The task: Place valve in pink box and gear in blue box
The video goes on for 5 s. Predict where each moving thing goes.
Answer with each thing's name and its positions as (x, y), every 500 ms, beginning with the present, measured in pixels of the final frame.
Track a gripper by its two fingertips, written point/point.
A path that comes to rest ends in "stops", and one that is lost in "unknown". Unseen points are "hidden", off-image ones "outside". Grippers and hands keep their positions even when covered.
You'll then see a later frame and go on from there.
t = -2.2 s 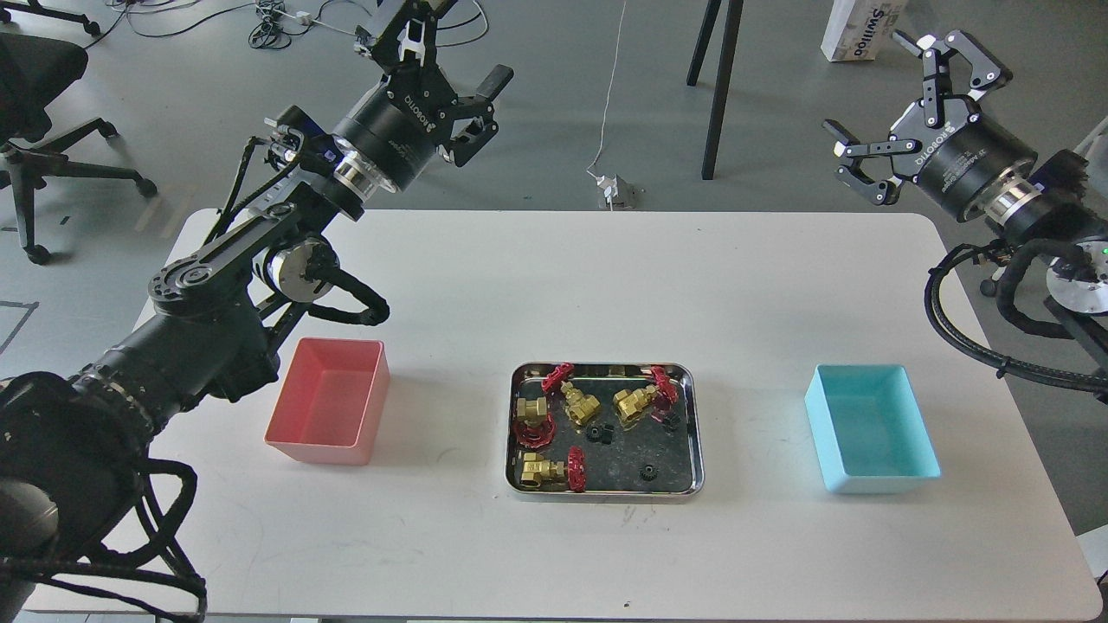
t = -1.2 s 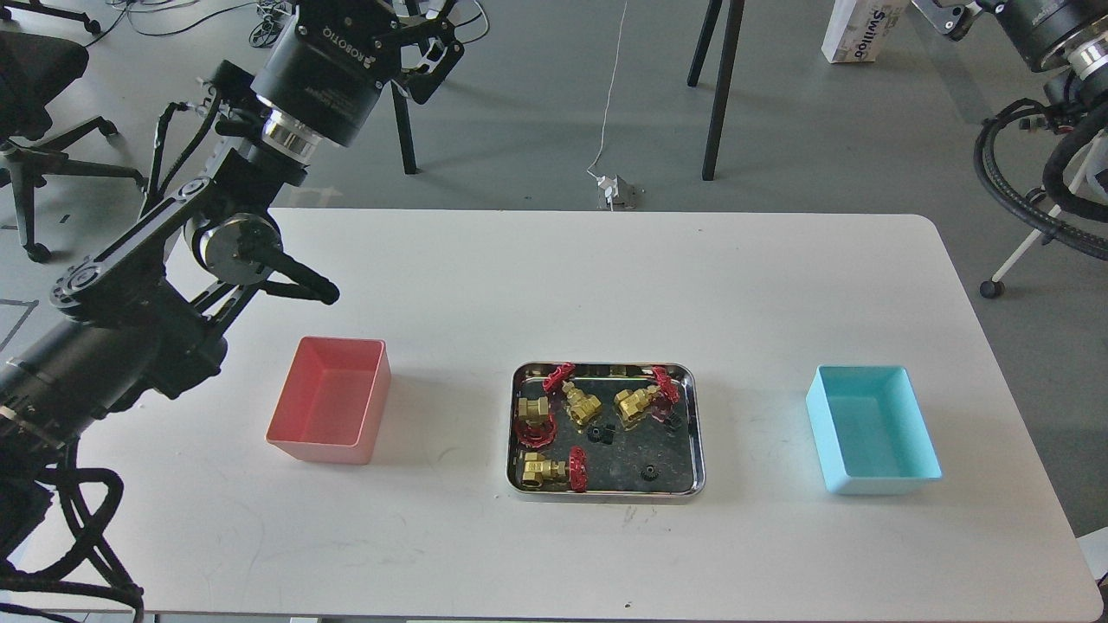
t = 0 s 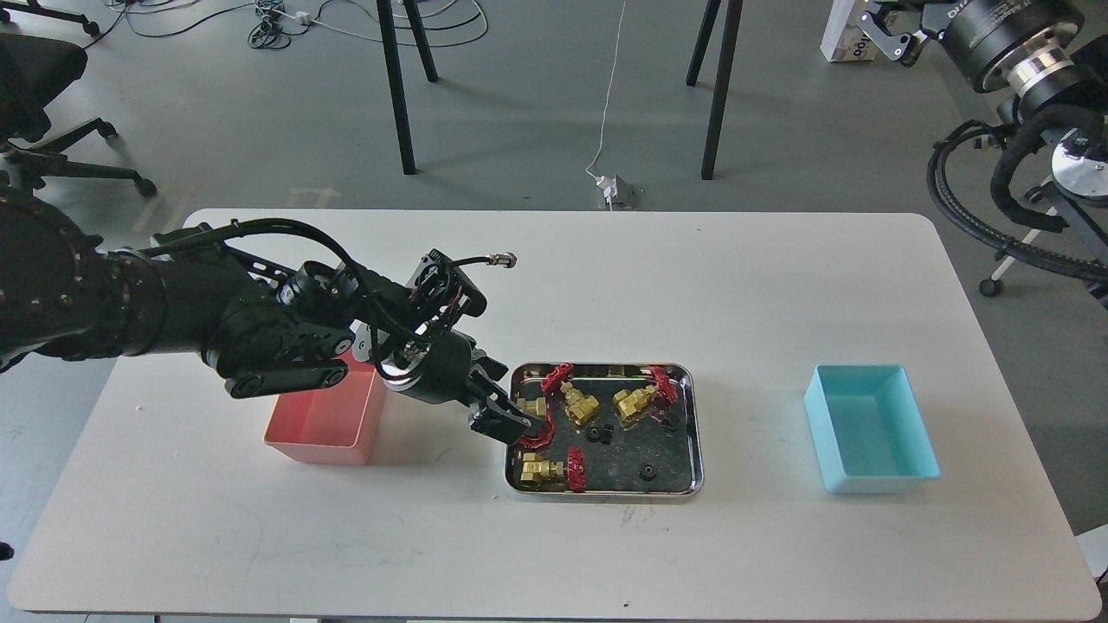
brass valve with red handwheel: (533, 421) (533, 421) (533, 421) (533, 421) (534, 422) (530, 394) (464, 344) (361, 332) (316, 381) (331, 396) (336, 395)
robot's left gripper: (521, 433)/(488, 385) (536, 434)/(509, 398) (536, 426)/(511, 393) (537, 425)/(520, 403) (533, 425)/(526, 414) (545, 402)/(538, 393) (475, 308)/(466, 301) (329, 361)/(320, 353) (301, 381)/(292, 374) (332, 400)/(318, 388) (346, 398)/(318, 375)

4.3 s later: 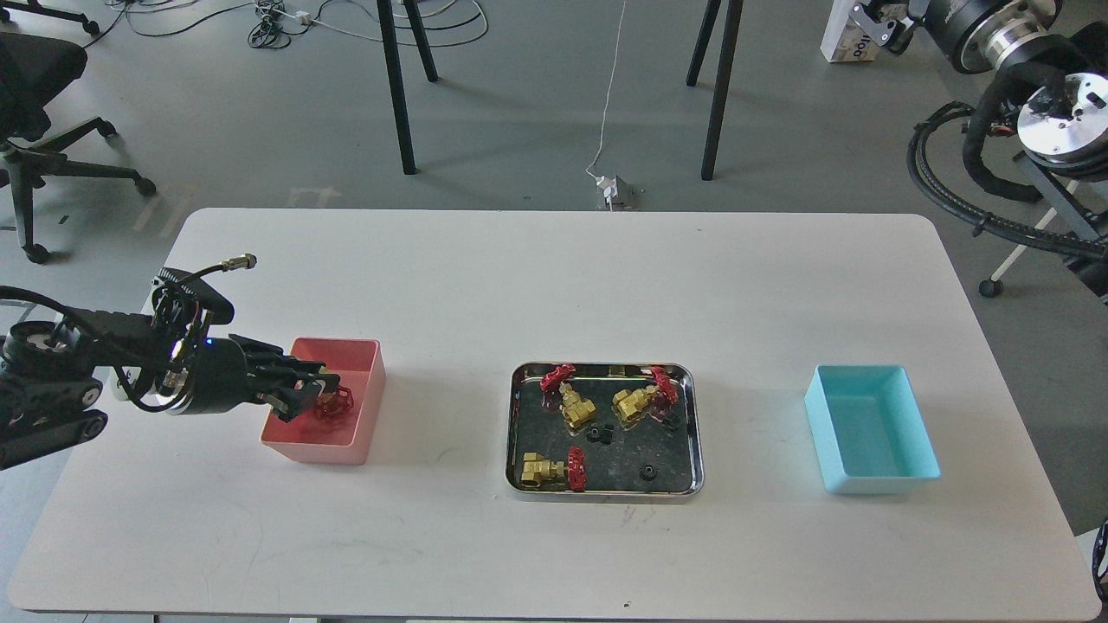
robot's left gripper: (323, 394)/(313, 385) (341, 406)/(319, 387) (399, 268)/(363, 271) (543, 51)/(557, 120) (581, 76)/(599, 145) (579, 95)/(597, 163) (574, 112)/(592, 179) (571, 116)/(589, 183) (566, 125)/(584, 191) stops
robot's right gripper: outside outside (719, 19)/(736, 94) (652, 391)/(708, 355) (657, 453)/(684, 420) (669, 446)/(693, 420) (652, 454)/(679, 430) (642, 472)/(669, 449) (640, 467)/(668, 445) (635, 473)/(663, 452) (629, 476)/(653, 458)

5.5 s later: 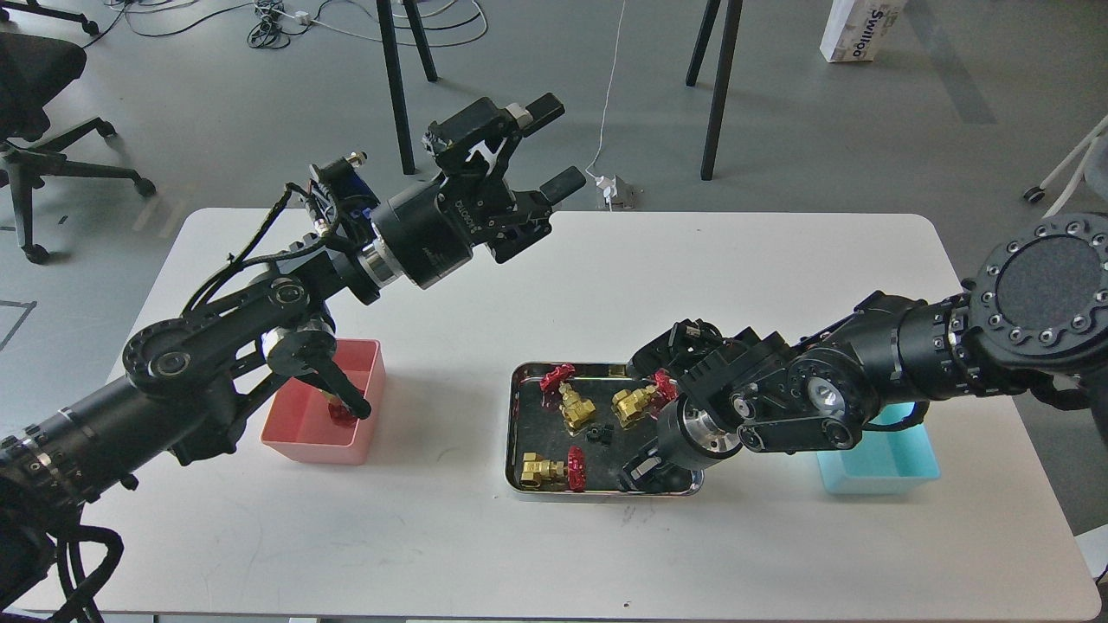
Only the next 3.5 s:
small black gear: hidden hidden hidden hidden (684, 418) (880, 377) (862, 414) (874, 400)
robot's left gripper: (561, 134)/(580, 200) (558, 139)/(577, 204) (557, 139)/(576, 204) (557, 140)/(577, 205) (568, 143)/(587, 208) (583, 146)/(603, 212) (573, 147)/(592, 213) outside/(439, 15)
robot's right gripper: (628, 474)/(651, 457) (630, 477)/(652, 461) (636, 477)/(652, 465) (639, 471)/(650, 463) (686, 407)/(697, 400) (885, 392)/(909, 388) (829, 360)/(893, 359) outside/(845, 30)

